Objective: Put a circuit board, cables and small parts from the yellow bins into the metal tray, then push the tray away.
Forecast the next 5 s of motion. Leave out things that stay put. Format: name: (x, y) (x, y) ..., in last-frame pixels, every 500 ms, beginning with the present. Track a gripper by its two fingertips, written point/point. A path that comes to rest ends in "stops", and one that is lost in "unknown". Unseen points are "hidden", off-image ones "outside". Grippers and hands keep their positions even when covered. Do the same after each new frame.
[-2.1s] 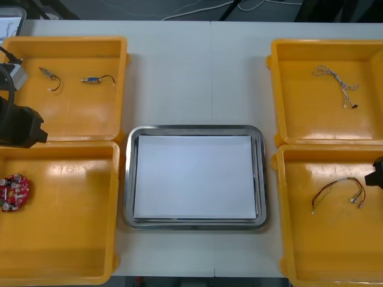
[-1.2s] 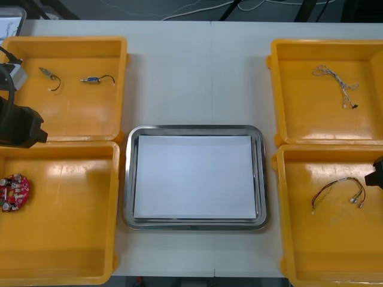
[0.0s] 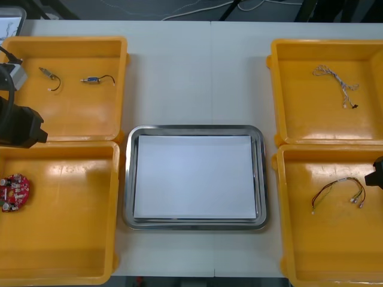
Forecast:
robot's left gripper: (44, 139)/(20, 137) (44, 139)/(20, 137) (44, 139)/(20, 137) (44, 139)/(20, 137) (44, 147)/(20, 145) (36, 153)/(12, 154) (26, 168)/(4, 171) (7, 183)/outside (10, 182)/outside (15, 196)/outside (13, 196)/outside
robot's right gripper: (367, 183)/outside (367, 183)/outside (367, 183)/outside (367, 183)/outside (367, 183)/outside (361, 177)/outside (345, 176)/(364, 192) (322, 180)/(336, 197) (313, 187)/(325, 204) (309, 192)/(322, 209) (307, 194)/(316, 207)

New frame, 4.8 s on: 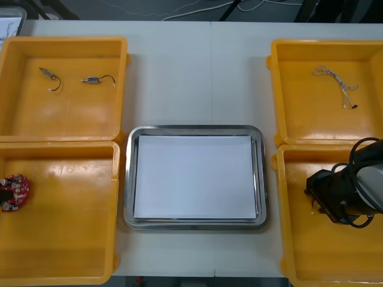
round red circuit board: (13, 193) (13, 193) (13, 193) (13, 193) (13, 193) (13, 193) (14, 192) (14, 189) (16, 190) (19, 194) (20, 196)
multicoloured cable with white connectors: (342, 191) (341, 191) (342, 192) (344, 200) (344, 207) (341, 214) stops
robot's left gripper: (12, 195)/outside (14, 198)/outside (13, 203)/outside (13, 203)/outside (15, 203)/outside (18, 205)/outside (16, 206)/(3, 209) (9, 206)/(8, 206) (15, 204)/(2, 207) (21, 212)/(7, 215) (15, 213)/(2, 217)
robot's right gripper: (306, 193)/(319, 210) (312, 202)/(313, 202) (317, 209)/(317, 209) (324, 220)/(325, 220) (326, 235)/(327, 235) (324, 237)/(330, 246) (321, 229)/(337, 248) (324, 214)/(345, 222) (327, 211)/(348, 216) (329, 205)/(350, 211) (325, 208)/(346, 213)

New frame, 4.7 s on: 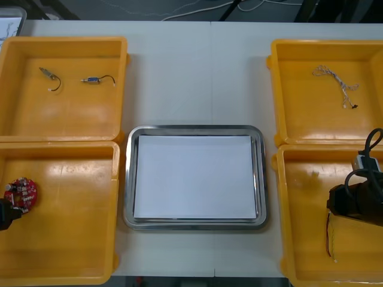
multicoloured cable with white connectors: (340, 216) (340, 216) (340, 216) (340, 216) (340, 216) (341, 217) (341, 217) (351, 206) (361, 195) (367, 183) (360, 172)
robot's left gripper: (19, 214)/(6, 218) (14, 210)/(0, 214) (16, 199)/(1, 202) (23, 199)/(9, 202) (24, 200)/(9, 203) (28, 207)/(13, 211) (27, 208)/(13, 211) (24, 210)/(10, 214) (25, 209)/(11, 213) (27, 203)/(13, 206) (23, 204)/(17, 205)
robot's right gripper: (329, 205)/(350, 210) (324, 210)/(344, 215) (318, 210)/(338, 216) (316, 209)/(335, 215) (323, 212)/(327, 213) (327, 222)/(328, 222) (335, 214)/(336, 214) (349, 206)/(350, 206) (359, 185)/(359, 185) (365, 177)/(366, 177) (354, 164)/(355, 164)

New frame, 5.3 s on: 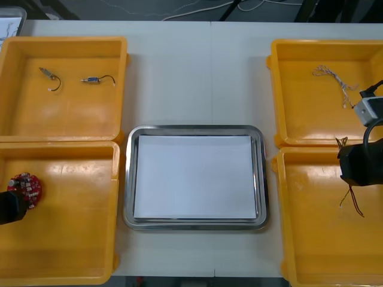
round red circuit board: (25, 191) (34, 195) (41, 209) (50, 208) stops
multicoloured cable with white connectors: (349, 170) (340, 175) (332, 176) (327, 174) stops
robot's left gripper: (26, 205)/(20, 206) (35, 207)/(30, 208) (44, 223)/(39, 224) (55, 223)/(50, 224) (61, 229)/(44, 233) (39, 217)/(20, 219) (16, 200)/outside (9, 195)/outside (15, 213)/(10, 192) (20, 229)/(15, 209) (32, 236)/(28, 216)
robot's right gripper: (343, 165)/(343, 165) (334, 170)/(334, 170) (327, 173)/(327, 172) (320, 170)/(321, 170) stops

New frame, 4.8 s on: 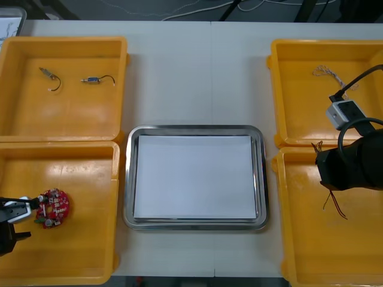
round red circuit board: (52, 208) (52, 208) (52, 208) (52, 208) (48, 205) (42, 202) (36, 199) (39, 183) (41, 167) (52, 156) (76, 154)
robot's left gripper: (28, 233)/(24, 214) (34, 234)/(30, 216) (38, 228)/(35, 213) (39, 227)/(37, 217) (40, 223)/(39, 220) (42, 223)/(42, 220) (24, 215)/(24, 213) (20, 200)/(19, 198) (25, 187)/(24, 185) (50, 180)/(47, 179) (79, 175)/(76, 174)

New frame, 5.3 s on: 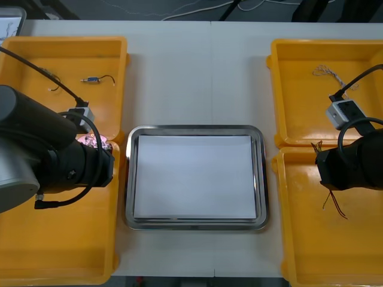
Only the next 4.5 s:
round red circuit board: (93, 152) (113, 159) (134, 165) (153, 173) (163, 179) (165, 182) stops
robot's left gripper: (98, 174)/(95, 174) (116, 174)/(113, 174) (139, 183)/(137, 183) (152, 194)/(149, 193) (163, 201)/(160, 200) (161, 202)/(159, 202) (162, 205)/(159, 204) (161, 203)/(159, 203) (163, 203)/(158, 202) (169, 203)/(152, 200)

